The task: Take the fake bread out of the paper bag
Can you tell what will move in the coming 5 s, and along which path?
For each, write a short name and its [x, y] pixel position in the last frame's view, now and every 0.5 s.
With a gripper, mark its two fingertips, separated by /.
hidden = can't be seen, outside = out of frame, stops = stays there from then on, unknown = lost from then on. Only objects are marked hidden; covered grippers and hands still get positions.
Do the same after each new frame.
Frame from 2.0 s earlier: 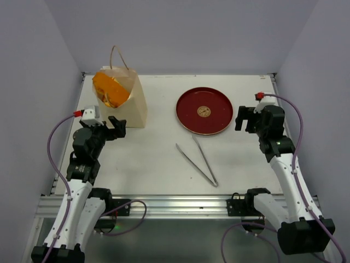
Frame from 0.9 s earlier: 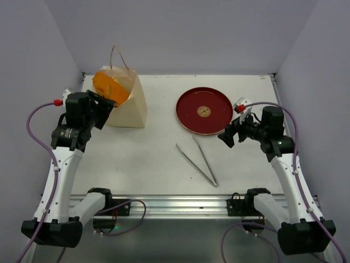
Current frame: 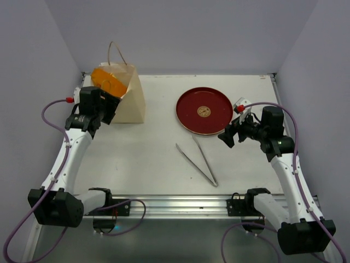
tan paper bag: [120, 94] [120, 94] [120, 94] [123, 95] [125, 93] [125, 102] [129, 105] [131, 108] stops
wide scored bread loaf: [112, 88] [112, 88] [113, 89] [115, 89] [128, 83] [136, 111] [140, 118] [141, 123] [141, 124] stops
long braided bread: hidden hidden hidden hidden [114, 88] [125, 100] [129, 106] [132, 111] [132, 113] stops
orange-crusted bread slice: hidden hidden hidden hidden hidden [118, 91] [123, 98] [126, 103] [126, 105] stops
robot's left gripper: [114, 112]/[120, 99] [110, 113]/[113, 97] [114, 113]/[117, 102] [109, 104]/[109, 104] [105, 88]/[105, 88] [109, 84]/[109, 84] [116, 89]/[116, 89] [119, 93]/[119, 93] [120, 94]/[120, 94] [120, 95]/[120, 95] [118, 97]/[118, 97]
robot's right gripper: [218, 135]/[231, 122] [218, 136]/[231, 122] [218, 136]/[230, 122] [218, 136]/[230, 123] [216, 142]/[226, 127] [205, 153]/[211, 135] [202, 157]/[210, 141] [200, 165]/[210, 150] [200, 172]/[210, 158] [199, 175]/[209, 161] [204, 167]/[206, 163]

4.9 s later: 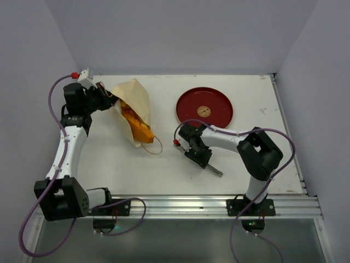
tan paper bag: [131, 111] [131, 111] [131, 112] [131, 113] [131, 114] [131, 114] [134, 115] [137, 114] [141, 113] [145, 112] [148, 113]
metal tongs: [199, 160] [196, 156] [188, 141] [187, 138] [188, 138] [194, 141] [194, 136] [192, 137] [190, 137] [189, 139] [191, 144]
wide scored bread loaf: [139, 127] [138, 128] [137, 129] [137, 130] [136, 132] [136, 132] [136, 134] [142, 132] [147, 131] stops
long braided bread: [131, 115] [130, 116] [129, 118] [129, 119] [128, 121] [128, 121] [129, 123] hidden hidden hidden hidden
orange-crusted bread slice: [125, 107] [124, 108] [124, 111] [123, 112] [123, 114] [123, 114] [128, 117] [135, 117] [143, 116] [148, 116] [148, 118]
robot's left gripper: [118, 96]/[118, 96] [116, 98]/[116, 98] [116, 99]/[116, 99] [116, 100]/[116, 100] [116, 102]/[116, 102] [117, 102]/[117, 102] [127, 102]/[127, 102] [135, 99]/[135, 99] [146, 92]/[146, 92] [146, 104]/[149, 104] [140, 112]/[148, 113]
robot's right gripper: [203, 167]/[206, 163] [203, 162]/[204, 159] [194, 148]/[196, 142] [192, 147]/[197, 138] [193, 145]/[194, 141] [201, 146]/[201, 145] [200, 144]/[201, 141] [195, 150]/[196, 146] [194, 145]/[196, 142] [195, 145]/[196, 142] [195, 149]/[197, 144]

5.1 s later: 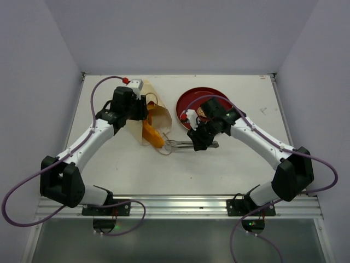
metal tongs: [191, 145] [189, 142] [190, 138] [186, 137] [182, 134] [177, 136] [175, 138] [188, 137] [203, 143] [220, 147] [235, 147]
wide scored bread loaf: [150, 131] [149, 131] [149, 131] [149, 131] [149, 131] [148, 131] [147, 132] [155, 130] [166, 135] [184, 135] [202, 131]
robot's left gripper: [140, 111]/[148, 112] [136, 111]/[145, 112] [136, 111]/[144, 113] [135, 111]/[144, 113] [135, 112]/[144, 114] [136, 112]/[145, 114] [136, 115]/[144, 116] [136, 115]/[144, 117] [137, 117]/[145, 119] [136, 120]/[145, 123] [133, 126]/[143, 130]
robot's right gripper: [195, 149]/[197, 144] [193, 146]/[195, 142] [194, 143]/[196, 138] [189, 143]/[192, 136] [185, 139]/[190, 132] [180, 142]/[184, 135] [180, 141]/[180, 140] [193, 141]/[194, 138] [206, 145]/[208, 141] [226, 148]/[228, 144] [239, 153]/[241, 149]

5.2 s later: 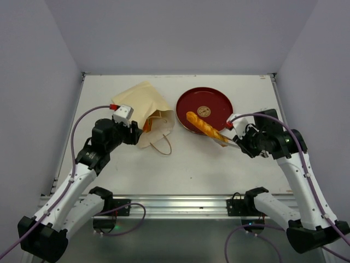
metal tongs: [238, 146] [240, 119] [240, 104] [239, 107] [237, 111] [231, 114] [215, 132] [196, 142] [182, 138] [177, 127] [182, 126]
wide scored bread loaf: [207, 128] [212, 105] [216, 93] [214, 96] [211, 101] [210, 103] stops
robot's left gripper: [132, 126]/[142, 130] [130, 124]/[141, 129] [129, 124]/[141, 128] [129, 124]/[141, 128] [129, 124]/[141, 128] [130, 124]/[142, 129] [137, 128]/[149, 134] [134, 123]/[144, 125] [141, 118]/[141, 118] stops
robot's right gripper: [243, 150]/[246, 146] [239, 124]/[242, 121] [238, 111]/[241, 108] [237, 115]/[241, 111] [233, 119]/[239, 112] [231, 121]/[237, 115] [218, 139]/[222, 133] [199, 147]/[202, 143] [184, 143]/[188, 140] [179, 131]/[183, 129] [187, 132]/[190, 126]

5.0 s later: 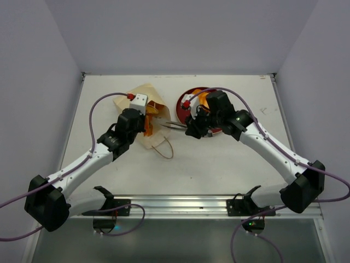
metal tongs: [183, 127] [175, 122] [167, 120] [167, 119] [171, 119] [177, 119] [197, 124] [224, 121] [224, 113] [224, 117] [216, 119]
long braided bread: [141, 107] [141, 107] [141, 107] [141, 107] [142, 108] [144, 109] [157, 114] [187, 103] [204, 98] [208, 101] [199, 105]
orange-crusted bread slice: [147, 125] [148, 125] [148, 125] [147, 125] [146, 124] [145, 122] [144, 121] [142, 118] [142, 117] [142, 121] [142, 122]
robot's left gripper: [142, 117]/[142, 117] [143, 118]/[143, 118] [143, 118]/[143, 118] [143, 118]/[143, 118] [138, 113]/[138, 113] [137, 107]/[137, 107] [136, 106]/[136, 106] [135, 105]/[135, 105] [135, 105]/[135, 105] [135, 109]/[135, 109] [135, 110]/[135, 110]
robot's right gripper: [186, 133]/[189, 127] [186, 129]/[189, 121] [181, 125]/[185, 116] [178, 124]/[180, 119] [182, 121]/[183, 119] [188, 124]/[189, 121] [211, 131]/[212, 127] [234, 127]/[236, 124] [231, 122]/[234, 120] [226, 122]/[229, 121] [216, 123]/[218, 123]

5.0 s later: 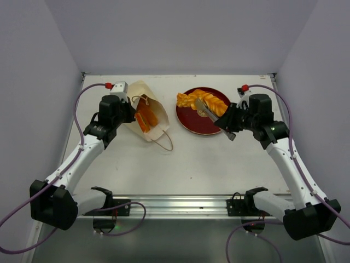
metal tongs: [215, 118] [223, 121] [225, 124] [222, 134] [221, 141] [221, 141] [221, 141] [222, 142] [224, 139] [225, 131] [225, 140]
long braided bread: [199, 105] [202, 106] [203, 108] [203, 110] [203, 110] [203, 110] [203, 110] [201, 111] [198, 109] [199, 101] [197, 111]
robot's right gripper: [216, 123]/[218, 123] [223, 124]/[226, 125] [228, 125]/[235, 128] [228, 124]/[238, 126] [226, 127]/[236, 126] [217, 145]/[233, 137] [215, 147]/[230, 141] [217, 150]/[228, 145] [224, 143]/[225, 143] [224, 139]/[225, 138] [224, 146]/[227, 145]

